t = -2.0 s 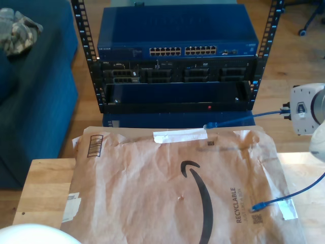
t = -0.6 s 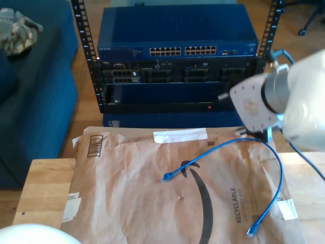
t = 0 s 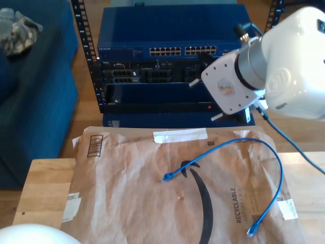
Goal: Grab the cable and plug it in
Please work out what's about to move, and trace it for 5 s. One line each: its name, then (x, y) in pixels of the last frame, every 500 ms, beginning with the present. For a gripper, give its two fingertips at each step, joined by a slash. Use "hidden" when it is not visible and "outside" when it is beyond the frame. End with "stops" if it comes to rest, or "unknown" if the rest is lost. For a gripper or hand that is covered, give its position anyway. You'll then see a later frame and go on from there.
blue ethernet cable: (245, 166) (245, 166) (245, 166) (245, 166) (245, 166) (245, 166) (246, 165) (251, 159) (248, 152) (246, 145) (226, 128)
robot's left gripper: outside outside outside outside outside outside outside outside outside (42, 157)/(47, 161) (52, 113)/(60, 131)
robot's right gripper: (196, 85)/(217, 115) (209, 119)/(240, 142) (216, 133)/(241, 157) (200, 159)/(223, 182) (185, 158)/(203, 181) (183, 157)/(201, 175) (191, 164)/(193, 167) (195, 144)/(196, 146) (197, 133)/(198, 136) (197, 107)/(197, 110) (181, 85)/(182, 88)

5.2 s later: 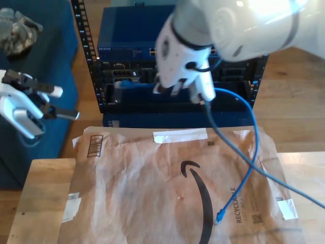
blue ethernet cable: (216, 121) (209, 120) (225, 137) (241, 154) (257, 170) (247, 167) (236, 159) (234, 158) (234, 159) (233, 160) (226, 160)
robot's left gripper: (59, 95)/(72, 117) (70, 76)/(88, 99) (104, 72)/(114, 94) (126, 69)/(133, 85) (127, 74)/(135, 79) (138, 79)/(145, 77) (141, 84)/(147, 82) (146, 86)/(153, 87) (152, 86)/(157, 87) (154, 86)/(158, 87) (156, 86)/(157, 86)
robot's right gripper: (158, 84)/(159, 86) (147, 85)/(148, 88) (186, 99)/(186, 101) (192, 103)/(191, 105) (211, 119)/(211, 121) (203, 118)/(202, 119) (196, 104)/(197, 104) (191, 108)/(192, 109) stops

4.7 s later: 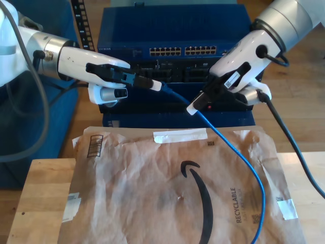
blue ethernet cable: (233, 160) (221, 160) (218, 157) (214, 151) (210, 145) (208, 141) (207, 139) (208, 138) (218, 144) (242, 151) (265, 152)
robot's left gripper: (155, 86)/(157, 87) (155, 87)/(156, 87) (139, 93)/(141, 95) (119, 75)/(122, 77) (118, 75)/(121, 77) (118, 75)/(121, 77) (118, 74)/(121, 76) (117, 73)/(121, 75) (89, 55)/(112, 71) outside outside
robot's right gripper: (191, 108)/(191, 109) (191, 105)/(194, 109) (165, 32)/(163, 58) (159, 52)/(158, 91) (144, 57)/(144, 90) (136, 59)/(135, 85) (132, 60)/(132, 80) (132, 63)/(131, 75) (137, 75)/(136, 80) (180, 82)/(180, 86) (211, 73)/(211, 77)

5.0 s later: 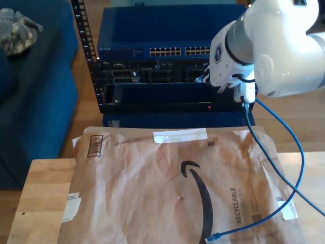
blue ethernet cable: (265, 152) (271, 158) (265, 153) (269, 141) (267, 143) (262, 157) (254, 148) (248, 133) (243, 129) (240, 128) (240, 126)
robot's right gripper: (211, 73)/(211, 77) (218, 83)/(218, 87) (216, 80)/(216, 83) (227, 65)/(227, 69) (224, 66)/(224, 69) (216, 97)/(216, 101) (215, 74)/(214, 78) (222, 61)/(220, 63) (218, 59)/(217, 61) (215, 59)/(214, 61) (219, 58)/(219, 60)

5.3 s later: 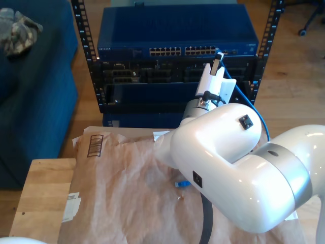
robot's right gripper: (218, 57)/(218, 60) (217, 57)/(216, 59) (213, 56)/(213, 59) (214, 55)/(213, 58) (215, 56)/(214, 59) (215, 55)/(215, 58) (213, 53)/(213, 55) (219, 53)/(217, 64) (291, 90)/(301, 111) outside outside

